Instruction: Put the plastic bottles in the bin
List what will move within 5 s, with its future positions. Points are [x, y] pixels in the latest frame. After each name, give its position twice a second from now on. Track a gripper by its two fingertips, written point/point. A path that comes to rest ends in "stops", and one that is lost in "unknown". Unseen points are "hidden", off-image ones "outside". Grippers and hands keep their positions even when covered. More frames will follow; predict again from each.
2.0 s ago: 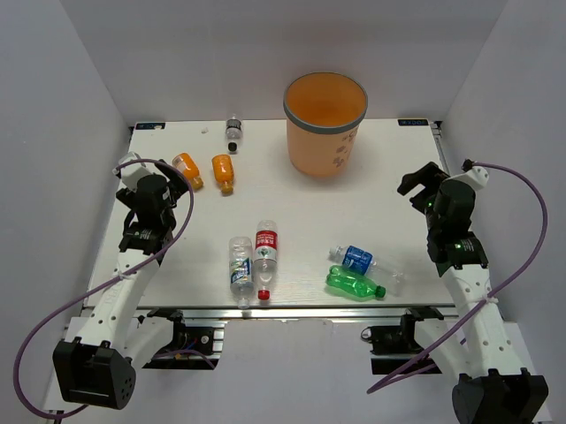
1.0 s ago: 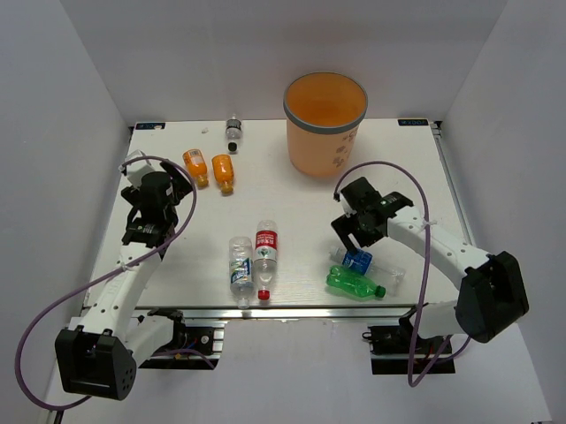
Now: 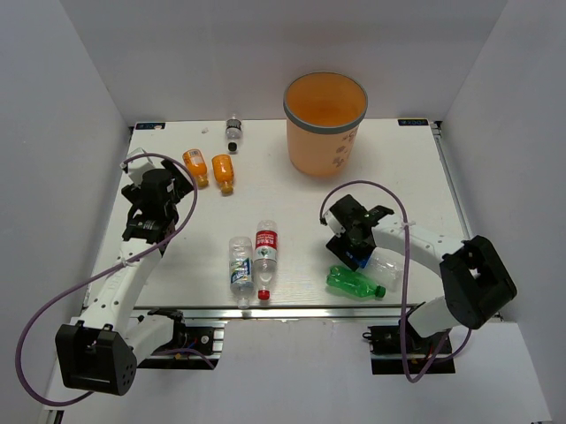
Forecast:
clear bottle with blue label: [365, 261] [349, 212] [325, 117] [335, 81] hidden hidden hidden [325, 140] [325, 140] hidden [325, 140]
green bottle: [355, 283] [355, 283] [355, 283] [355, 283] [355, 283] [355, 283] [355, 283] [354, 283] [348, 276] [324, 157] [336, 84]
robot's left gripper: [151, 195]/[178, 177] [148, 196]/[175, 177] [148, 197]/[174, 178] [147, 198]/[173, 179] [148, 197]/[174, 178] [155, 195]/[181, 176] [155, 195]/[181, 177] [154, 196]/[180, 178] [153, 196]/[179, 178] [154, 196]/[181, 178] [170, 200]/[195, 181]
robot's right gripper: [354, 265]/[370, 246] [335, 227]/[348, 210] [304, 80]/[328, 64] [314, 94]/[336, 84] [325, 144]/[353, 127] [328, 266]/[349, 247] [325, 281]/[340, 258] [343, 294]/[354, 269] [338, 286]/[346, 268] [288, 164]/[306, 149] [309, 72]/[331, 65]

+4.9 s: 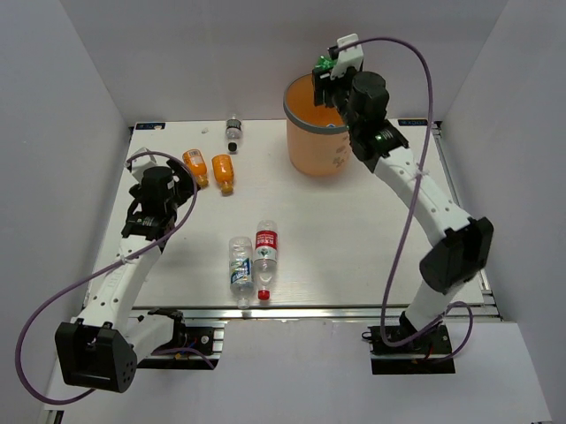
green bottle: [340, 75] [325, 114] [318, 129] stops
clear bottle with blue-green-white label: [241, 270] [241, 270] [241, 270] [237, 273] [232, 254] [255, 167] [288, 107] [311, 108] [320, 117] [328, 123] [328, 123]
clear bottle with red label: [265, 258] [265, 258] [265, 258] [265, 258] [263, 258] [263, 258] [263, 258] [263, 258] [263, 258] [263, 258] [267, 244]
robot's left gripper: [164, 196]/[190, 177] [184, 212]/[207, 193] [216, 236]/[242, 224] [221, 259]/[249, 252] [220, 261]/[240, 255] [226, 150]/[248, 143] [290, 56]/[313, 51] [292, 75]/[321, 69] [239, 67]/[274, 58] [165, 210]/[190, 192] [153, 207]/[176, 184]
robot's right gripper: [313, 78]/[336, 70] [307, 91]/[333, 83] [342, 108]/[370, 97] [354, 163]/[382, 157] [355, 175]/[382, 171] [365, 186]/[392, 186] [386, 187]/[415, 193] [378, 191]/[406, 195] [323, 207]/[348, 199] [265, 248]/[288, 235] [254, 254]/[269, 249]

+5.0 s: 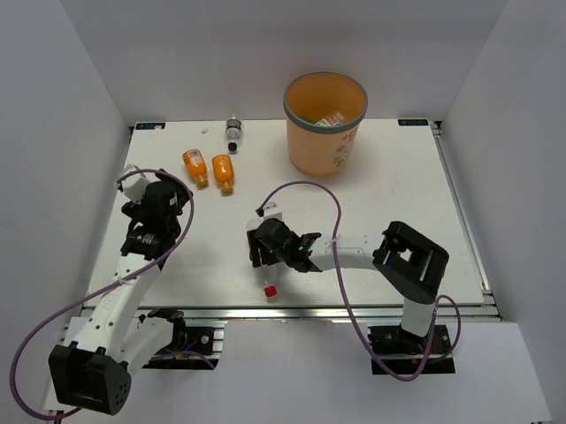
clear bottle with red label: [263, 256] [303, 132] [321, 81] [318, 87] [317, 89] [317, 89] [317, 89] [317, 89] [315, 91] [310, 100] [311, 106]
orange bottle with label: [195, 167] [195, 167] [195, 167] [197, 168] [195, 167] [192, 158] [209, 115] [285, 73] [310, 102] hidden hidden
robot's left gripper: [154, 207]/[177, 184] [153, 208]/[176, 185] [155, 210]/[178, 188] [163, 195]/[186, 177] [177, 174]/[199, 160] [186, 170]/[201, 160] [184, 122]/[199, 107] [296, 59]/[313, 51] [301, 85]/[326, 76] [279, 72]/[309, 65] [176, 141]/[202, 124]
robot's right gripper: [252, 255]/[270, 249] [277, 164]/[291, 160] [312, 61]/[333, 57] [324, 79]/[356, 71] [355, 167]/[385, 163] [370, 174]/[401, 174] [379, 175]/[411, 178] [386, 178]/[418, 183] [384, 179]/[416, 182] [370, 184]/[401, 181] [327, 202]/[351, 186]

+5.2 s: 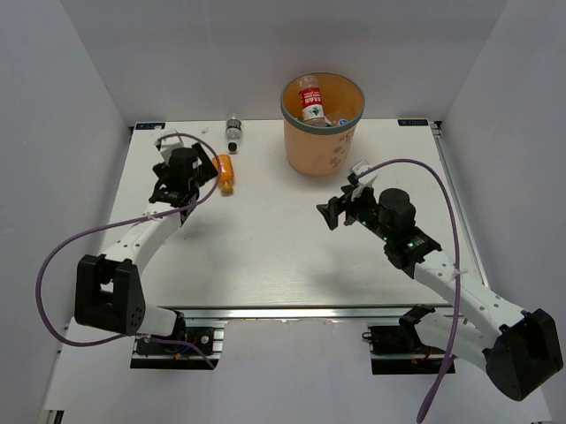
orange bottle: [224, 173] [225, 173] [226, 171] [261, 94] [323, 114] [330, 124] stops
small clear bottle with black cap: [233, 132] [233, 132] [233, 132] [233, 132] [233, 132] hidden [233, 132] [233, 132] [233, 126] [276, 63] [329, 74]
robot's left gripper: [180, 178]/[207, 163] [202, 174]/[228, 165] [215, 171]/[234, 166] [245, 98]/[265, 97] [317, 86]/[340, 90] [290, 68]/[318, 70] [209, 95]/[234, 90] [216, 134]/[239, 130] [223, 139]/[237, 138] [267, 58]/[286, 60] [306, 93]/[333, 98]
robot's right gripper: [318, 205]/[341, 188] [326, 198]/[352, 185] [342, 197]/[371, 187] [354, 197]/[384, 189] [360, 196]/[392, 190] [359, 197]/[391, 191] [360, 197]/[391, 192] [357, 200]/[388, 195] [356, 201]/[387, 195] [365, 194]/[397, 190] [364, 198]/[396, 194]

